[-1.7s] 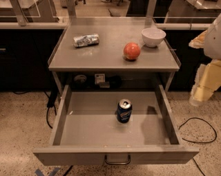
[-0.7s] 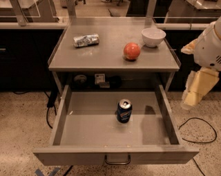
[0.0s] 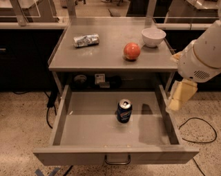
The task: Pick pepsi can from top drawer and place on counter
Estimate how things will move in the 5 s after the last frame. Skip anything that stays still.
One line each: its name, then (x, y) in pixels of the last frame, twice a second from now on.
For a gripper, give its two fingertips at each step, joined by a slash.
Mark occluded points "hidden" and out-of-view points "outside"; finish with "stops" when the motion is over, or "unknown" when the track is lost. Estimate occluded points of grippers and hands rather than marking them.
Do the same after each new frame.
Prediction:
robot gripper with yellow fingers: (170, 111)/(171, 59) (159, 114)/(160, 65) (151, 117)/(151, 70) (141, 122)/(140, 75) (134, 126)/(134, 80) (131, 128)/(130, 83) (125, 130)/(124, 86) (121, 131)/(121, 88) (120, 133)/(120, 91) (120, 133)/(119, 93) (120, 133)/(119, 94)

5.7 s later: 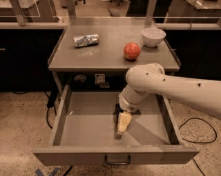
blue pepsi can: (124, 111) (124, 111) (124, 112) (124, 114) (125, 116) (125, 116) (125, 116) (128, 106) (128, 97) (127, 90) (123, 80)
gray drawer with metal handle: (116, 122) (116, 122) (116, 123) (116, 125) (116, 127) stops
robot gripper with yellow fingers: (121, 133)/(120, 96) (121, 131)/(121, 98) (120, 123)/(121, 104) (121, 119)/(122, 109) (121, 121)/(122, 110) (121, 121)/(122, 110) (121, 122)/(122, 111) (124, 111)/(124, 100) (124, 103)/(123, 92) (123, 97)/(121, 85) (120, 87)/(117, 74)

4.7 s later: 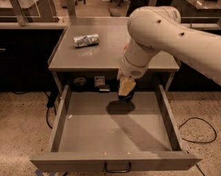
blue pepsi can: (126, 88) (122, 77) (117, 65) (113, 56) (109, 49) (105, 48) (99, 46) (96, 46) (95, 48) (95, 50) (94, 50)
robot gripper with yellow fingers: (122, 95)/(121, 83) (118, 83)/(116, 70) (114, 72)/(111, 58) (110, 62)/(106, 48) (106, 54)/(102, 41) (102, 53)/(98, 40) (97, 51)/(93, 38) (94, 51)/(90, 38) (93, 52)/(89, 39) (92, 53)/(89, 40) (91, 54)/(87, 41)

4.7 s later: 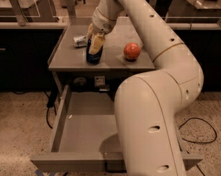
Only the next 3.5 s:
robot gripper with yellow fingers: (92, 54)/(88, 41) (90, 53)/(87, 41) (89, 53)/(85, 41) (89, 53)/(84, 40) (88, 54)/(84, 40) (94, 59)/(82, 29) (98, 51)/(87, 18) (102, 44)/(93, 7)

